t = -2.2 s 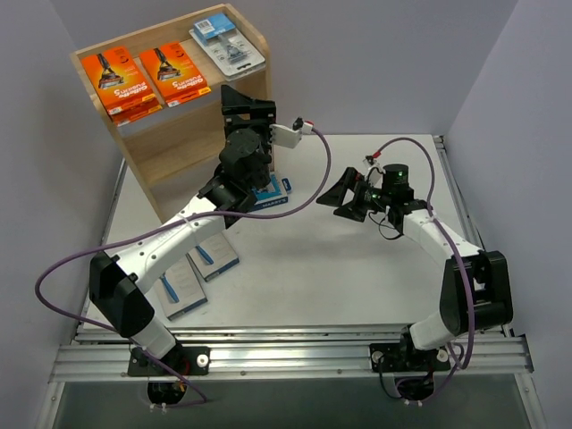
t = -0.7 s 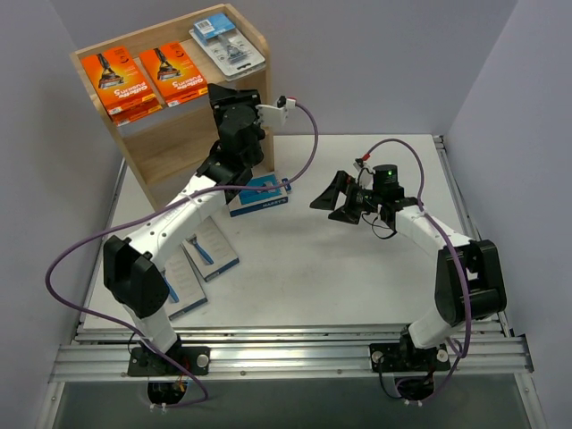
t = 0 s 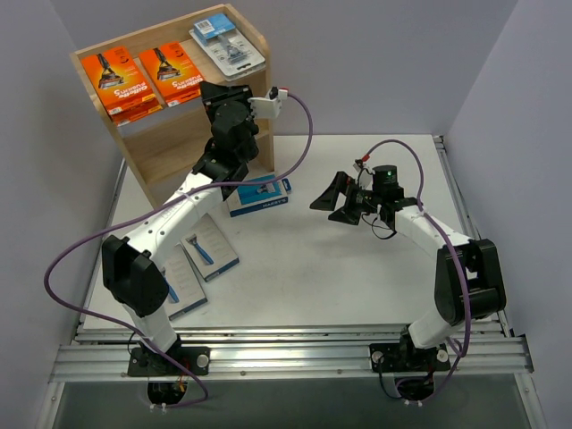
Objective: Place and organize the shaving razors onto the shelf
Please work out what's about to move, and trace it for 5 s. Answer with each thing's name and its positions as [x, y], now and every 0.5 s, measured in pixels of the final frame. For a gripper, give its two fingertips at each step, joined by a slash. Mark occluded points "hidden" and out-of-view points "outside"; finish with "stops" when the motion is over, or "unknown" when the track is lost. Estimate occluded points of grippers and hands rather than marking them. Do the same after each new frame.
robot's left gripper: [201, 82]/[204, 89] [202, 82]/[203, 86] [201, 82]/[201, 82] [198, 83]/[198, 83] [198, 84]/[198, 84] [195, 84]/[195, 84] [196, 85]/[196, 85] [192, 82]/[195, 88] [186, 72]/[195, 89] [189, 72]/[200, 94] [230, 82]/[240, 107]
robot's right gripper: [311, 206]/[328, 217] [311, 208]/[328, 219] [310, 210]/[327, 221] [311, 212]/[328, 223] [311, 214]/[328, 225] stops

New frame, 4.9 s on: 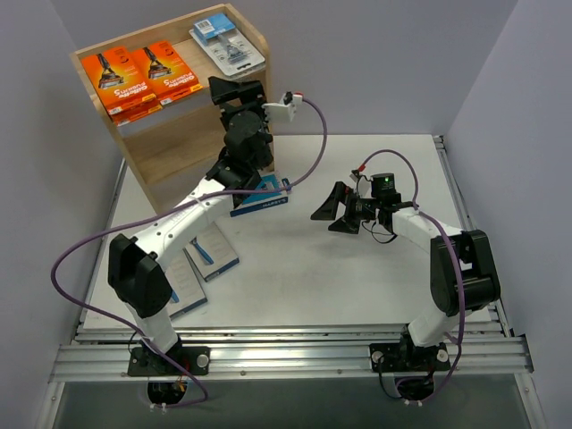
blue Harry's razor box: [256, 194] [256, 194] [256, 194] [256, 194] [256, 194] [255, 195] [254, 207] [254, 218] [253, 224] stops
robot's left gripper: [211, 77]/[222, 101] [283, 140]/[300, 169] [234, 225]/[264, 249] [228, 232]/[257, 253] [222, 225]/[251, 243] [220, 224]/[250, 242] [212, 222]/[244, 238] [204, 221]/[237, 235] [199, 223]/[232, 235] [239, 235]/[263, 256] [242, 230]/[268, 246]
robot's right gripper: [312, 217]/[329, 228] [314, 221]/[333, 231] [310, 222]/[331, 230] [301, 191]/[317, 203] [284, 181]/[293, 189] [282, 183]/[284, 185] [280, 198]/[280, 199] [281, 207]/[281, 207] [273, 208]/[274, 209] [269, 208]/[270, 209] [265, 207]/[266, 208]

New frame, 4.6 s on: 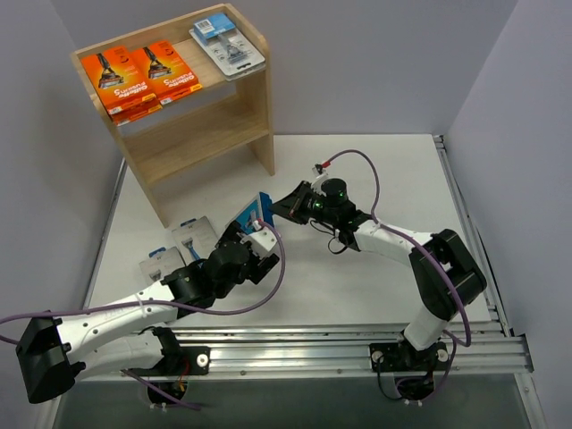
blue Harry's razor box: [249, 224] [251, 228] [252, 231] [260, 233] [263, 233] [277, 225] [292, 222] [297, 224] [298, 221] stops
robot's left gripper: [240, 235]/[264, 256] [243, 230]/[269, 246] [237, 235]/[263, 245] [245, 240]/[257, 245] [245, 241]/[256, 246] [274, 223]/[282, 231] [289, 222]/[291, 228] [296, 229]/[295, 234] [303, 223]/[302, 228] [299, 223]/[300, 229] [298, 223]/[299, 229]
robot's right gripper: [268, 208]/[269, 209] [265, 208]/[266, 209] [271, 216]/[272, 217] [280, 215]/[281, 216] [291, 208]/[297, 218] [319, 195]/[332, 210] [335, 197]/[347, 212] [335, 207]/[347, 221] [326, 222]/[336, 236] [329, 218]/[332, 223] [329, 217]/[330, 223]

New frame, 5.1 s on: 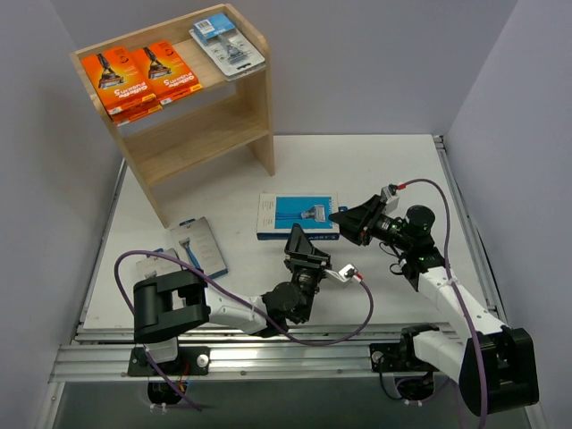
blue Harry's razor box: [299, 216] [298, 213] [300, 194] [291, 168] [258, 152] [233, 136] [217, 122] [231, 119] stops
robot's left gripper: [297, 224]/[298, 229] [290, 221]/[303, 236] [292, 229]/[312, 249] [261, 229]/[292, 254] [174, 232]/[212, 243] [147, 234]/[187, 240] [125, 238]/[165, 241] stops
robot's right gripper: [329, 217]/[330, 224] [332, 213]/[331, 220] [334, 197]/[333, 204] [328, 171]/[328, 178] [282, 156]/[284, 163] [250, 139]/[253, 146] [235, 130]/[238, 137] [248, 129]/[250, 136] [245, 128]/[247, 136] [238, 126]/[247, 146] [236, 136]/[246, 153]

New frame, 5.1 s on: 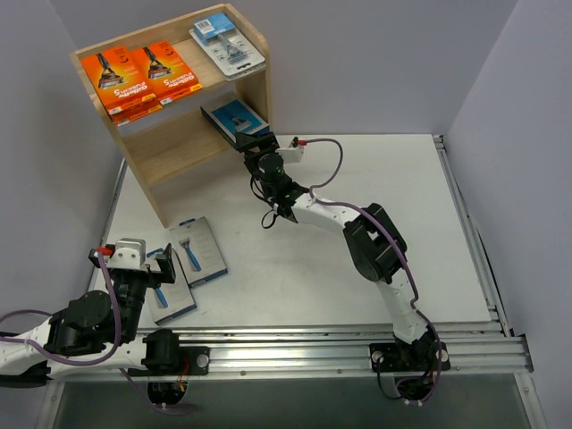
blue Harry's razor box: [235, 120] [234, 120] [229, 121] [221, 121] [217, 125] [217, 127] [217, 127] [216, 127] [214, 128] stops
robot's right gripper: [238, 134]/[247, 150] [240, 137]/[244, 144] [238, 134]/[242, 142] [235, 127]/[237, 134] [231, 128]/[236, 143] [241, 130]/[247, 146] [246, 135]/[248, 140] [244, 138]/[244, 140] [240, 142]/[241, 144] [236, 140]/[236, 141] [236, 134]/[237, 135]

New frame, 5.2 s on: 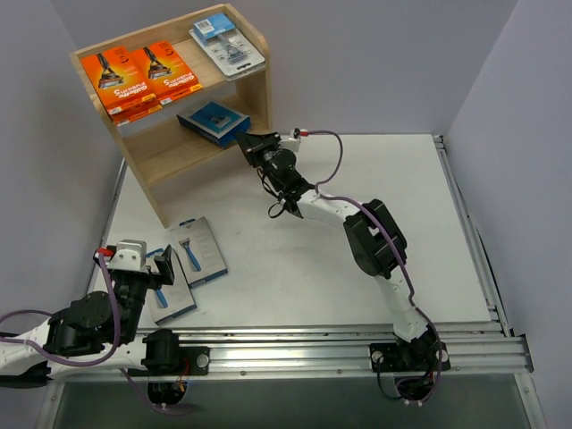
blue Harry's razor box: [214, 122] [217, 122] [229, 118] [230, 117] [232, 117] stops
robot's right gripper: [235, 133]/[236, 134] [236, 135]/[237, 137] [244, 133]/[245, 134] [246, 135]/[246, 136] [245, 134]/[246, 135] [246, 133]/[247, 135] [247, 130]/[250, 135] [244, 120]/[251, 136] [248, 129]/[259, 149] [260, 140]/[274, 157] [203, 218]/[232, 215]

